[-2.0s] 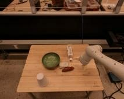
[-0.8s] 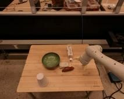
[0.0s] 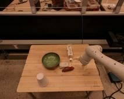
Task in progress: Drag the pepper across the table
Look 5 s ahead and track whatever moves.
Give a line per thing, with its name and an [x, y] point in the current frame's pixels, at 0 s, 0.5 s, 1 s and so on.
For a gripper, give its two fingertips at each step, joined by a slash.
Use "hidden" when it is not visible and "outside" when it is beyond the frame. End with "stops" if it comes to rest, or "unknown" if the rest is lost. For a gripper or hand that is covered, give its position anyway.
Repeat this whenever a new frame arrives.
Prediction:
dark red pepper: [68, 69] [68, 69] [68, 69] [68, 69] [68, 69] [68, 69] [68, 69] [68, 69] [68, 68] [68, 68] [71, 69]
robot's right gripper: [81, 70]/[74, 60] [79, 70]/[73, 60] [75, 69]/[73, 65] [75, 71]/[69, 63] [75, 72]/[69, 61] [75, 72]/[70, 61] [73, 73]/[68, 62] [71, 71]/[69, 64] [72, 69]/[70, 65] [72, 70]/[70, 65] [76, 70]/[74, 65]

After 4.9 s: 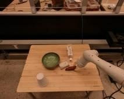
dark red pepper: [71, 68] [74, 69] [77, 72] [79, 74] [81, 77] [79, 78] [75, 80] [71, 80] [68, 79] [66, 77] [66, 77]
robot's right gripper: [75, 69]/[73, 65] [79, 71]/[77, 66] [81, 73]/[80, 69] [84, 77]/[83, 72] [85, 80]/[83, 75] [83, 81]/[81, 76] [79, 81]/[77, 76] [75, 80]/[73, 75] [73, 80]/[70, 74] [71, 80]/[67, 73] [68, 79]/[63, 73]

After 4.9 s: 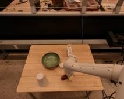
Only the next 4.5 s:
dark red pepper: [66, 77] [66, 77] [62, 77] [58, 77] [55, 77] [54, 76] [57, 75] [62, 73] [69, 72] [75, 72]
robot's right gripper: [69, 80]/[64, 73] [65, 77]/[62, 74] [63, 77]/[60, 74] [60, 77]/[57, 74] [56, 77]/[53, 74] [55, 77]/[52, 74] [58, 76]/[55, 73] [63, 75]/[61, 71] [70, 73]/[68, 70] [75, 74]/[74, 70]

